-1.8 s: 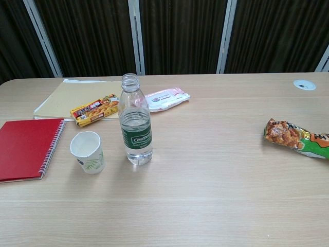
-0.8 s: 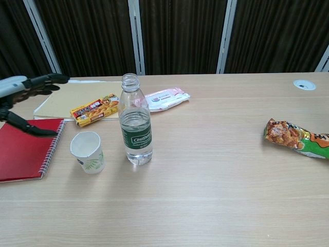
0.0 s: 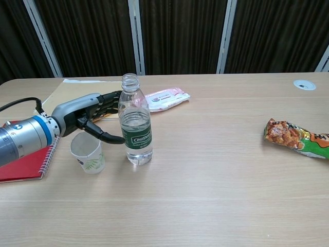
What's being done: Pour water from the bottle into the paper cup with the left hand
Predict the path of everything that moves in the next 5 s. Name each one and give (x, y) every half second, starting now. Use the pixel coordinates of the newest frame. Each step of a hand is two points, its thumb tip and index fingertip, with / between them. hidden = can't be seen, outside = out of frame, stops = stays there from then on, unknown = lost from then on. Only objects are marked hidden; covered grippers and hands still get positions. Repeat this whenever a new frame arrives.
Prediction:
clear plastic water bottle with green label: (135, 123) (135, 123) (139, 122) (142, 114) (130, 78) (66, 68) (30, 104) (43, 119) (50, 117) (48, 112) (47, 111)
left five-fingered robot hand: (124, 140)/(131, 94) (145, 140)/(150, 97) (152, 129)/(156, 104) (159, 114)/(160, 103) (148, 81)/(150, 69) (83, 77)/(87, 61) (46, 115)/(53, 95) (56, 133)/(66, 109) (62, 133)/(73, 106) (60, 128)/(72, 103) (57, 127)/(71, 102)

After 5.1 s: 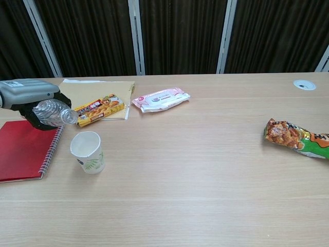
clear plastic water bottle with green label: (47, 111) (48, 111) (48, 111) (47, 108) (46, 105) (44, 105) (43, 103) (57, 74) (104, 67) (147, 107) (153, 130)
left five-fingered robot hand: (57, 127)/(70, 102) (57, 127)/(71, 102) (55, 127)/(71, 102) (52, 124)/(70, 99) (51, 121)/(69, 96) (50, 121)/(68, 96) (53, 119)/(67, 93) (74, 87)/(79, 68) (121, 68)/(123, 53) (168, 112)/(168, 100) (173, 138)/(175, 123)

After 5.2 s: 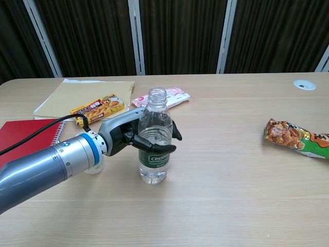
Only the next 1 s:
left five-fingered robot hand: (175, 148)/(177, 132) (166, 151)/(172, 101) (129, 138)/(145, 85)

